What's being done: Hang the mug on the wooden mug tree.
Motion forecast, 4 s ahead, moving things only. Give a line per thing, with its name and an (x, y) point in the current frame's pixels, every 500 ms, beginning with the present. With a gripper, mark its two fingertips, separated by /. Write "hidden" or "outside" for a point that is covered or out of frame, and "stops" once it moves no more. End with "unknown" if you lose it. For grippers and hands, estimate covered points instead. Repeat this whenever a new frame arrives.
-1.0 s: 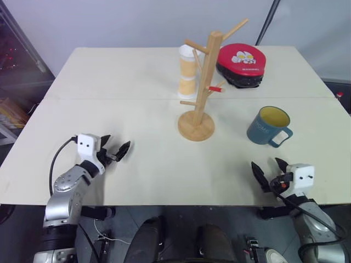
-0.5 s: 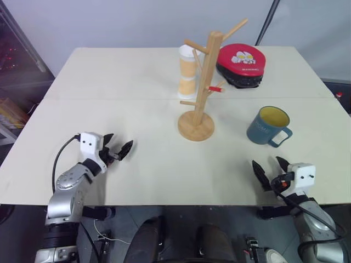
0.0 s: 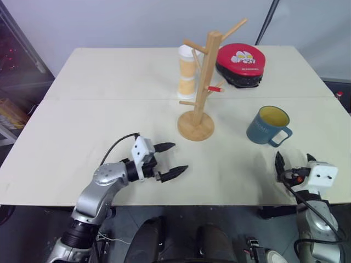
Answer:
blue mug with yellow interior: (269, 126) (269, 126) (268, 125) (267, 124) (259, 129) (239, 121) (220, 112) (207, 107) (203, 108)
left gripper: (175, 144)/(188, 166) (185, 143)/(197, 167) (186, 143)/(198, 167) (187, 142)/(199, 167) (186, 140)/(198, 165) (176, 135)/(189, 158) (167, 129)/(180, 151) (162, 121)/(176, 143) (168, 111)/(183, 134)
right gripper: (278, 151)/(307, 153) (275, 147)/(304, 149) (276, 142)/(297, 144) (277, 137)/(290, 138) (274, 131)/(280, 131) (255, 116)/(260, 114) (236, 101)/(240, 97) (222, 92)/(226, 86) (216, 92)/(220, 84)

